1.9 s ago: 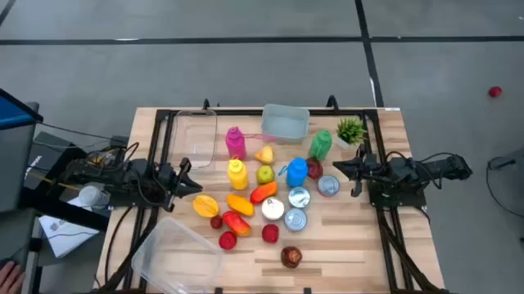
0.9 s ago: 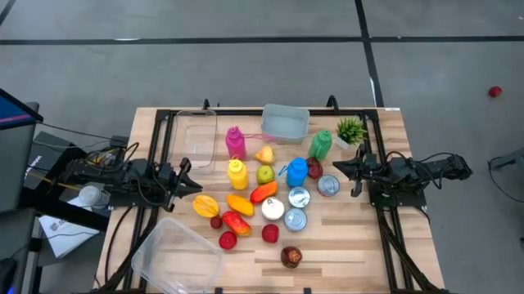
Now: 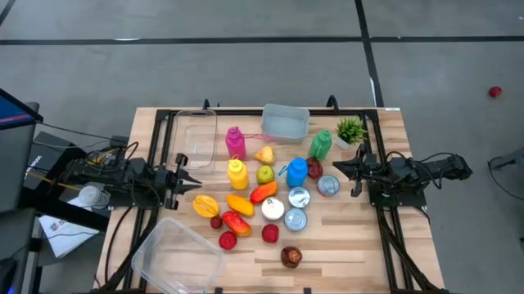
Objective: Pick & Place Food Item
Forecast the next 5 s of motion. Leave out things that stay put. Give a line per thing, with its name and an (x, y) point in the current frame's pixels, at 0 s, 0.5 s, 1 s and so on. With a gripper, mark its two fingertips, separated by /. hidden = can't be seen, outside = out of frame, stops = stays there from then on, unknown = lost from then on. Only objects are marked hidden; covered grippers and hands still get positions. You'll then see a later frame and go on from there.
robot's left gripper: (202, 184)/(202, 185) (197, 180)/(196, 181) (180, 166)/(179, 167) (180, 163)/(179, 164) (180, 163)/(180, 164) (181, 164)/(181, 164) (192, 145)/(192, 145) (227, 124)/(228, 125) (236, 116)/(243, 126) (229, 117)/(238, 129) (230, 115)/(240, 125)
robot's right gripper: (334, 163)/(334, 163) (334, 163)/(334, 163) (335, 161)/(335, 161) (338, 154)/(338, 154) (363, 127)/(363, 125) (340, 127)/(350, 115) (337, 131)/(343, 120) (356, 134)/(356, 134) (352, 142)/(352, 142) stops

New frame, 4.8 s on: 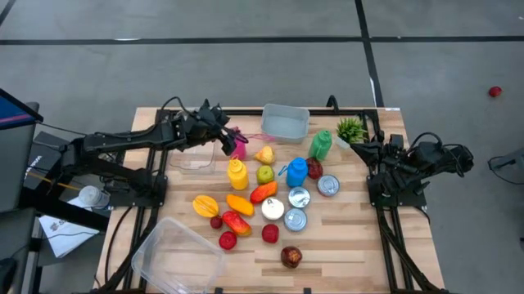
pink bottle: (236, 144) (236, 143) (235, 143) (235, 143) (221, 133) (207, 124) (192, 114) (191, 118) (190, 122) stops
robot's left gripper: (230, 117)/(240, 128) (228, 117)/(239, 127) (228, 122)/(238, 131) (232, 126)/(235, 129) (236, 124)/(237, 126) (220, 102)/(222, 103) (189, 97)/(191, 98) (183, 107)/(186, 107) stops

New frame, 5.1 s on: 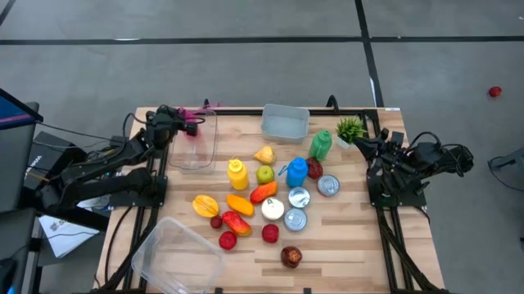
green bottle: (320, 145) (320, 145) (320, 145) (320, 145) (320, 145) (320, 145) (320, 145) (320, 145) (319, 139) (318, 131) (310, 127)
robot's left gripper: (181, 109)/(183, 109) (182, 108)/(185, 109) (177, 106)/(185, 108) (183, 103)/(196, 109) (188, 96)/(200, 107) (192, 102)/(202, 115) (193, 103)/(203, 116) (193, 103)/(202, 116) (193, 103)/(202, 116) (197, 106)/(205, 119) (221, 122)/(226, 137)
robot's right gripper: (353, 138)/(353, 138) (353, 138)/(353, 138) (353, 138)/(353, 138) (353, 138)/(353, 138) (351, 134)/(352, 132) (333, 133)/(344, 125) (323, 131)/(332, 124) (320, 135)/(328, 127) (321, 132)/(324, 129) (323, 126)/(324, 125) (315, 106)/(317, 105)

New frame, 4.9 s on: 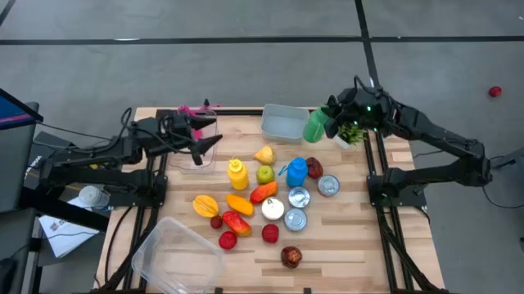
green bottle: (317, 124) (282, 138) (260, 149) (258, 156) (256, 163) (246, 156) (229, 141) (213, 125) (204, 121) (202, 124) (204, 128)
robot's left gripper: (218, 120)/(223, 135) (229, 128)/(231, 144) (234, 136)/(234, 155) (249, 137)/(249, 158) (258, 142)/(257, 163) (258, 147)/(257, 159) (252, 137)/(253, 150) (202, 100)/(212, 108) (198, 105)/(209, 111) (193, 108)/(204, 112) (196, 113)/(207, 116)
robot's right gripper: (321, 108)/(323, 107) (279, 117)/(280, 115) (251, 136)/(251, 134) (249, 146)/(249, 143) (250, 153)/(250, 150) (250, 153)/(250, 150) (256, 148)/(256, 135) (287, 126)/(289, 111) (284, 137)/(285, 124) (284, 143)/(285, 129) (284, 143)/(285, 129)

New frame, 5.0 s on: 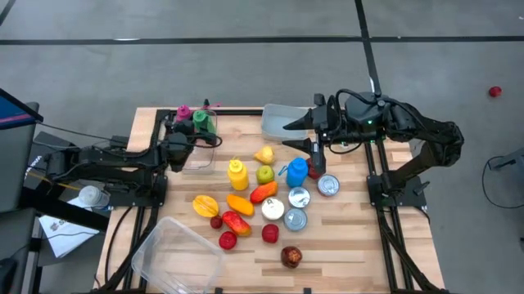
red apple: (494, 91) (494, 91) (494, 91) (494, 91) hidden hidden (476, 98) hidden hidden hidden hidden
robot's left gripper: (196, 113)/(207, 116) (196, 113)/(207, 115) (194, 114)/(205, 116) (197, 114)/(208, 117) (195, 114)/(210, 117) (197, 111)/(214, 119) (222, 142)/(227, 160) (234, 152)/(239, 171) (237, 157)/(242, 175) (237, 160)/(241, 174) (238, 158)/(241, 169)

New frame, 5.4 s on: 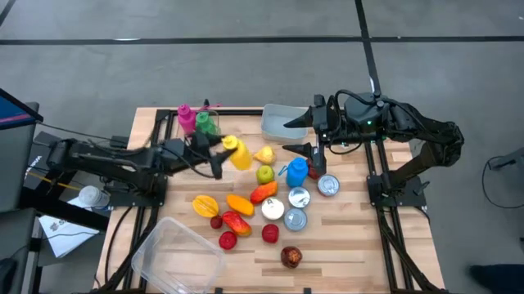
yellow bottle: (237, 153) (193, 127) (188, 136) (183, 139) (185, 139) stops
robot's left gripper: (229, 135)/(235, 144) (182, 113)/(194, 118) (179, 123)/(190, 127) (173, 126)/(184, 128) (174, 126)/(185, 128) (176, 126)/(187, 127) (177, 125)/(191, 126) (181, 122)/(199, 127) (172, 112)/(190, 116) (168, 101)/(185, 110) (167, 101)/(184, 111)
robot's right gripper: (284, 147)/(286, 127) (284, 148)/(285, 129) (283, 149)/(284, 129) (282, 149)/(284, 129) (283, 149)/(284, 129) (283, 149)/(284, 130) (283, 150)/(284, 130) (283, 150)/(285, 131) (284, 151)/(285, 132) (303, 156)/(309, 141) (297, 166)/(302, 152)

